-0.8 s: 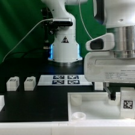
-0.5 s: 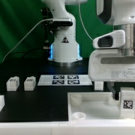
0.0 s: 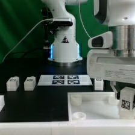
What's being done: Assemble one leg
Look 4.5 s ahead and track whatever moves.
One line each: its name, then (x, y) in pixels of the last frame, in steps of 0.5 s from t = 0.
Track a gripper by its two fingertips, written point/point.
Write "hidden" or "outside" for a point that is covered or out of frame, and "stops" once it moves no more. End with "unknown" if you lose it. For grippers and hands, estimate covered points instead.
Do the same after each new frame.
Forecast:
gripper: (123, 100)/outside (124, 100)/(132, 104) (129, 100)/(131, 105) (123, 98)/outside (117, 99)/outside (123, 100)/outside (122, 100)/(134, 103) (126, 99)/(131, 104) (128, 99)/(128, 104) (128, 97)/(128, 108)

